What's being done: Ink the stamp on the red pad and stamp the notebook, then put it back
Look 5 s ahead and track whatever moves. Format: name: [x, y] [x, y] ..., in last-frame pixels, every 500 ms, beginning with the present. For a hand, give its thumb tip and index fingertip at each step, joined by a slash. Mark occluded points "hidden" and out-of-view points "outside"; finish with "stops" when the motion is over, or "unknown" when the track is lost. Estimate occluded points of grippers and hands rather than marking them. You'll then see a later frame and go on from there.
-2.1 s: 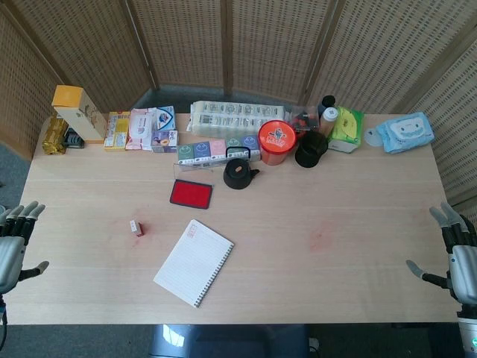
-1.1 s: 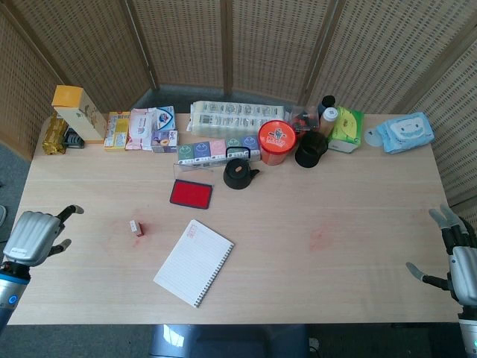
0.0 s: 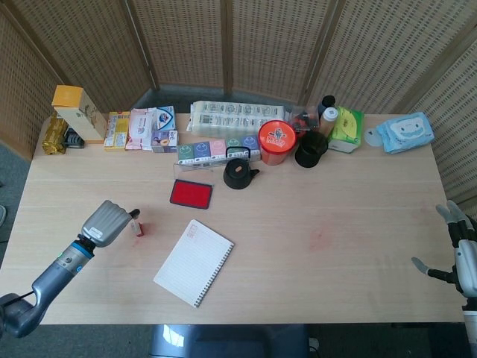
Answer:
small red and white stamp: [136, 228] [136, 228] [136, 228] [136, 228] [137, 228] [140, 222] [154, 199] [176, 192] [182, 191] stops
left robot hand: [125, 225]/[135, 218] [127, 225]/[137, 219] [131, 225]/[140, 218] [133, 226]/[144, 221] [134, 226]/[144, 221] [136, 220]/[143, 216] [150, 196]/[158, 191] [173, 189]/[181, 185] [179, 188]/[187, 184] stops

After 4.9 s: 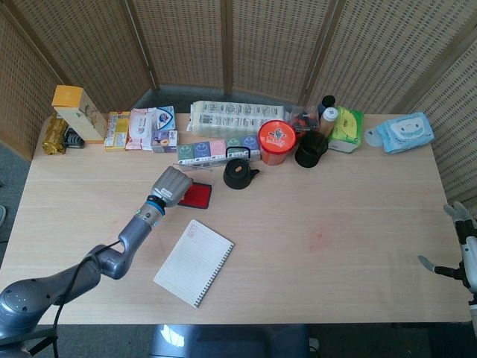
small red and white stamp: [182, 192] [183, 192] [186, 192] [196, 220] hidden hidden hidden hidden hidden hidden hidden
left robot hand: [180, 189]/[187, 186] [181, 189]/[189, 185] [183, 189]/[191, 185] [197, 225]/[205, 223] [204, 238]/[212, 235] [204, 239]/[213, 236] [205, 239]/[213, 237] [205, 240]/[213, 237] [205, 239]/[213, 236] [204, 234]/[212, 231] [196, 248]/[204, 246]

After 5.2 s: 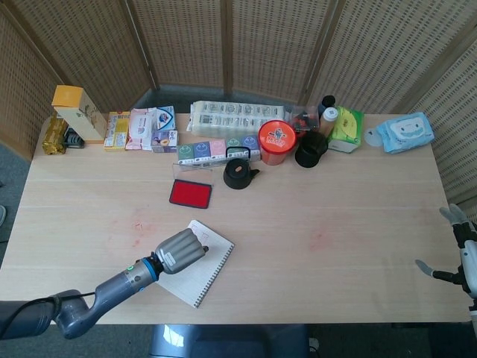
left robot hand: [193, 255]/[201, 253] [196, 258]/[204, 255] [197, 259]/[206, 257] [198, 260]/[206, 258] [198, 256]/[206, 253] [192, 247]/[200, 244] [180, 241]/[188, 238] [181, 243]/[190, 240] [185, 249]/[194, 246] [187, 252]/[196, 249] [188, 252]/[196, 249]

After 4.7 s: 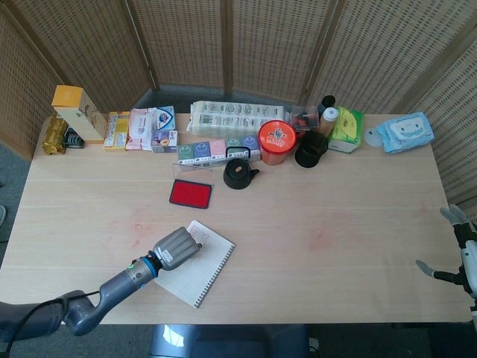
small red and white stamp: hidden hidden hidden [174, 216] [147, 218] [150, 225] [148, 224] [148, 224] [150, 227] [149, 227] [146, 227]
left robot hand: [188, 252]/[196, 249] [188, 252]/[196, 249] [184, 236]/[192, 232] [171, 216]/[179, 211] [144, 215]/[153, 210] [146, 220]/[154, 216] [145, 219]/[152, 215] [145, 219]/[152, 216] [147, 222]/[154, 218] [144, 223]/[155, 217] [139, 218]/[152, 209]

